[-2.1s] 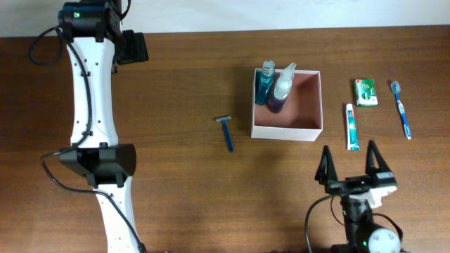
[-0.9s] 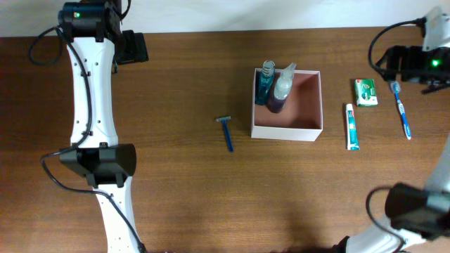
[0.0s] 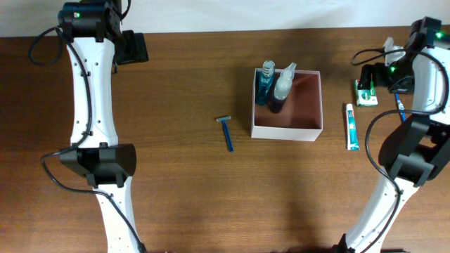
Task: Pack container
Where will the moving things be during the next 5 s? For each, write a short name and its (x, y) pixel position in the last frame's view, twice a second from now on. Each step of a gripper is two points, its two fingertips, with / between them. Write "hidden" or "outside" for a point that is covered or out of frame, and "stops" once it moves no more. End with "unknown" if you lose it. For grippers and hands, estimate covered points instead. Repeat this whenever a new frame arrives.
green soap box: (366, 92) (366, 92) (366, 92) (366, 92) (366, 92) (366, 92) (366, 94) (366, 94) (361, 84) (344, 88) (328, 93)
robot's right gripper: (359, 88)/(389, 91) (352, 89)/(381, 92) (351, 94)/(380, 96) (349, 96)/(378, 97) (349, 97)/(377, 98) (352, 96)/(374, 96) (357, 95)/(370, 94) (357, 100)/(369, 101) (346, 77)/(359, 79) (342, 75)/(357, 78) (310, 95)/(324, 98)

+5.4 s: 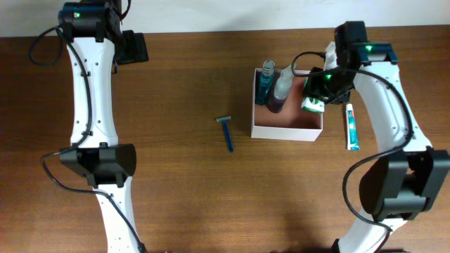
green soap box: (314, 96) (308, 103) (301, 110) (297, 113) stops
robot's right gripper: (304, 96)/(317, 99) (298, 100)/(313, 105) (299, 102)/(316, 107) (349, 71)/(385, 79) (344, 108)/(377, 110) (336, 128)/(366, 129) (336, 128)/(359, 129) (344, 126)/(353, 126) (346, 126)/(352, 127) (350, 129)/(350, 129) (359, 107)/(363, 108)

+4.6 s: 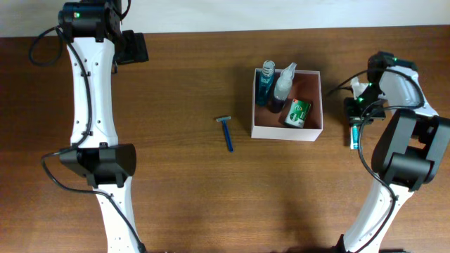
teal toothpaste tube: (354, 126) (346, 123) (344, 123) (344, 123) (342, 121) (342, 121) (344, 122) (345, 124) (351, 112) (337, 92) (324, 94)
robot's right gripper: (351, 126)/(351, 126) (360, 99)/(364, 100) (348, 84)/(354, 85) (338, 121)/(345, 124) (336, 121)/(345, 126) (339, 120)/(347, 124) (341, 121)/(345, 123) (342, 123)/(344, 123) (350, 115)/(351, 115) (338, 90)/(339, 91) (315, 83)/(320, 85)

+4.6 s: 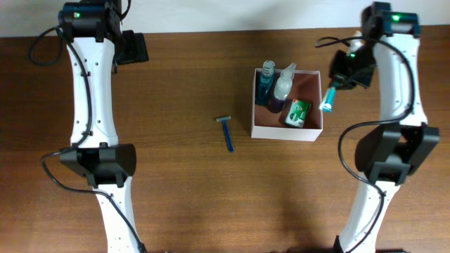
teal toothpaste tube: (333, 89) (322, 95) (310, 102) (301, 108) stops
blue and white toothbrush: hidden hidden hidden (401, 110) (401, 110) (401, 110) (401, 110) (401, 110) (401, 112) (400, 85) (362, 65)
robot's right gripper: (329, 86)/(330, 87) (315, 82)/(323, 85) (372, 81)/(396, 94) (395, 106)/(426, 117) (398, 110)/(431, 113) (390, 115)/(421, 117) (385, 116)/(415, 118) (394, 117)/(406, 118) (399, 121)/(399, 121) (400, 100)/(400, 100) (362, 68)/(362, 68)

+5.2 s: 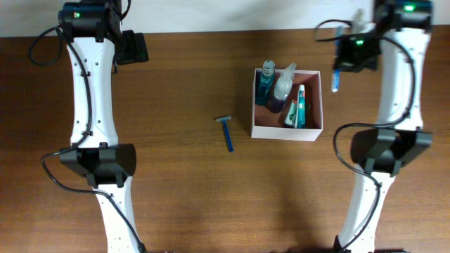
blue and white toothbrush: (337, 59) (305, 82) (302, 85) (291, 104) stops
robot's left gripper: (101, 63)/(139, 57) (101, 63)/(139, 57) (101, 63)/(139, 57) (101, 63)/(139, 57) (101, 63)/(139, 57) (101, 62)/(139, 56) (102, 57)/(139, 51) (135, 70)/(168, 60) (182, 90)/(216, 85) (195, 114)/(226, 107) (211, 131)/(242, 127)
robot's right gripper: (332, 69)/(332, 69) (305, 90)/(305, 90) (304, 90)/(306, 91) (304, 89)/(311, 91) (322, 73)/(350, 82) (400, 89)/(427, 110) (401, 103)/(427, 125) stops

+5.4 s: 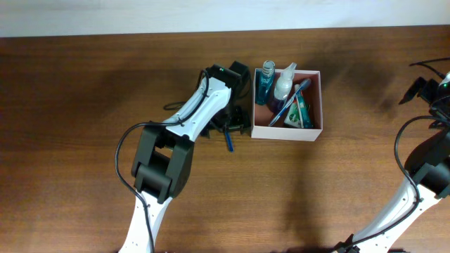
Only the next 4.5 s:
blue razor: (226, 133) (225, 133) (225, 134) (224, 134) (215, 123) (231, 70) hidden hidden hidden (294, 114)
robot's left gripper: (211, 138)/(241, 134) (210, 144)/(240, 139) (221, 142)/(229, 141) (223, 142)/(225, 141) (216, 132)/(218, 132) (230, 74)/(233, 74) (299, 82)/(302, 83) (294, 100)/(298, 102) (277, 98)/(304, 118) (239, 68)/(272, 86)

